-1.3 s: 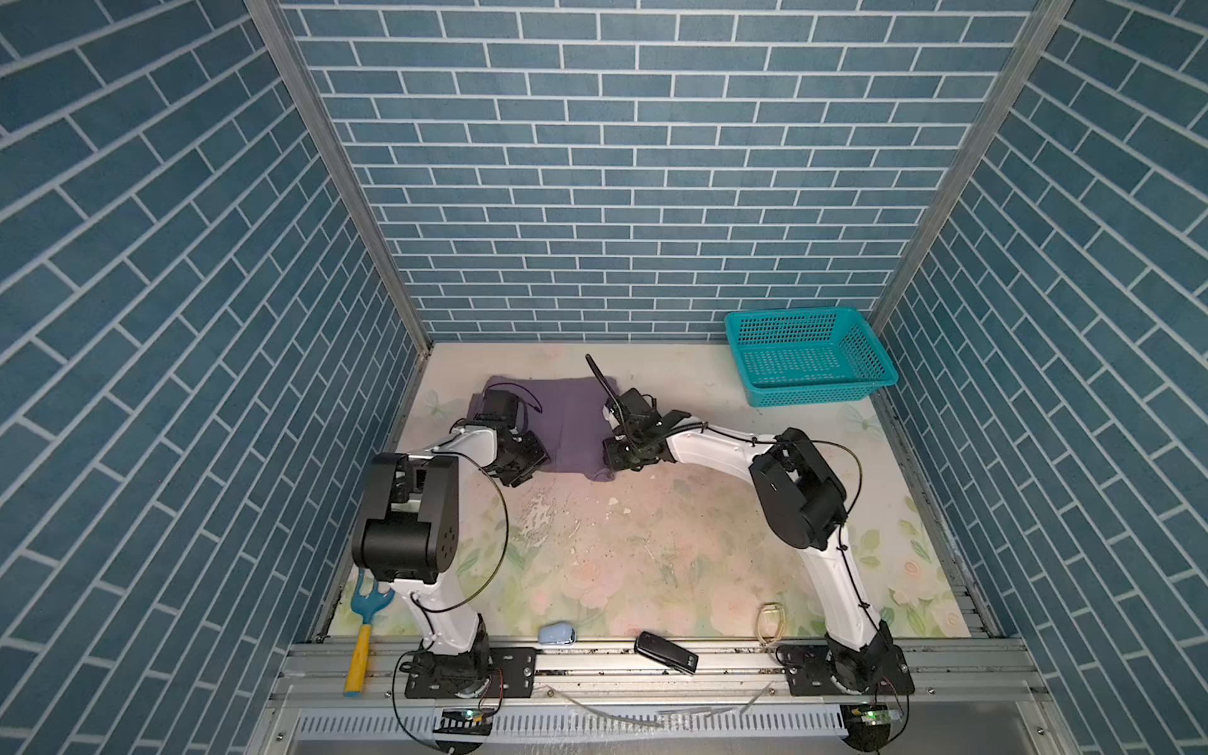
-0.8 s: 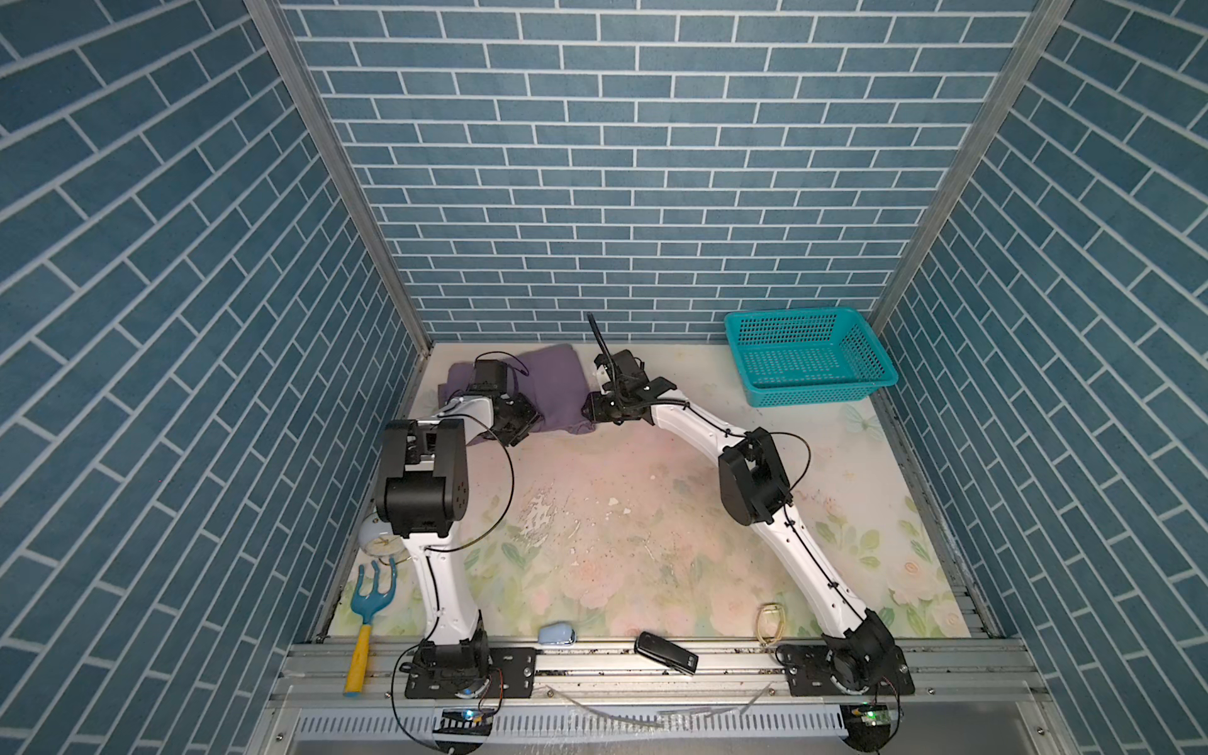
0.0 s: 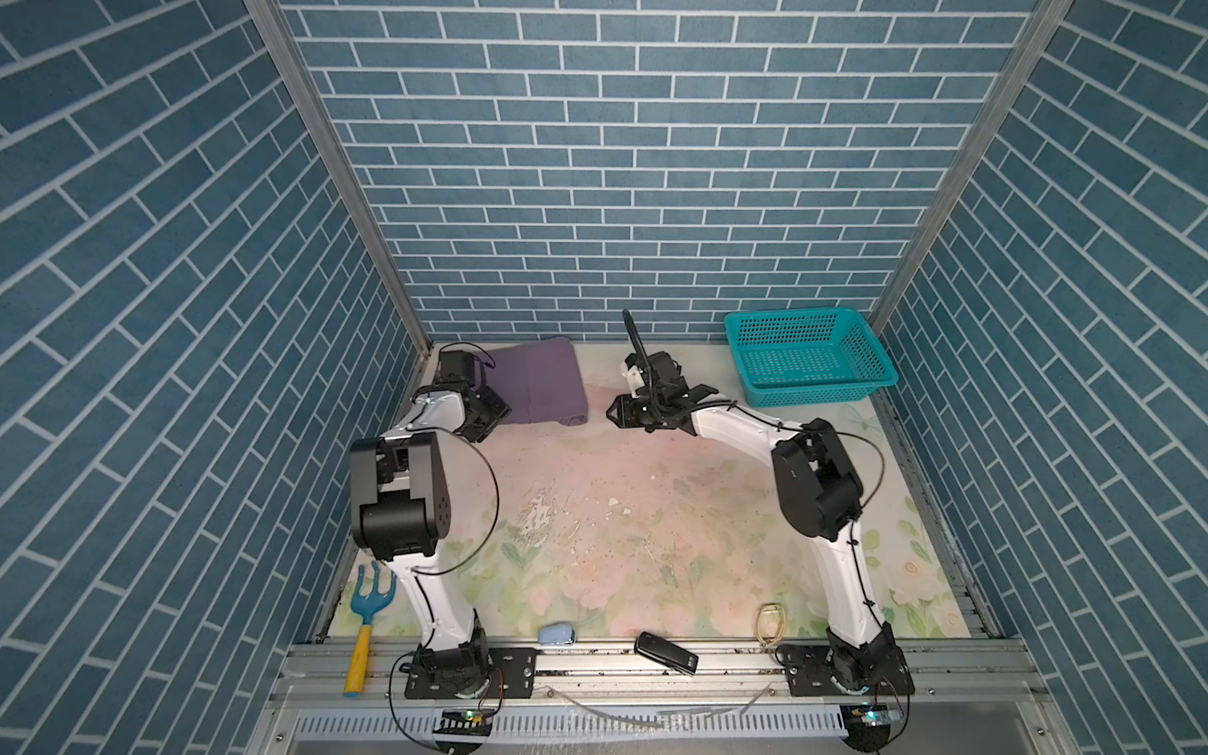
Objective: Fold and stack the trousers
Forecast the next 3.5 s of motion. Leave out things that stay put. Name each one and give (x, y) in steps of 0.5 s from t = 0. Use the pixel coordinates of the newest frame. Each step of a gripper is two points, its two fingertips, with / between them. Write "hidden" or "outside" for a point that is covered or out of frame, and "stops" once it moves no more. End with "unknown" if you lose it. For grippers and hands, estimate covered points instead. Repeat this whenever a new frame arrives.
robot's left gripper: (491, 426)/(506, 411) (460, 445)/(497, 414) (448, 480)/(490, 454) (428, 478)/(474, 456) (429, 469)/(475, 450) (466, 447)/(511, 444) stops
robot's right gripper: (607, 413)/(619, 414) (686, 433)/(729, 434) (807, 468)/(862, 482) (820, 471)/(873, 483) (812, 449)/(860, 460) (815, 464)/(862, 476) (806, 441)/(850, 447) (804, 442)/(847, 448)

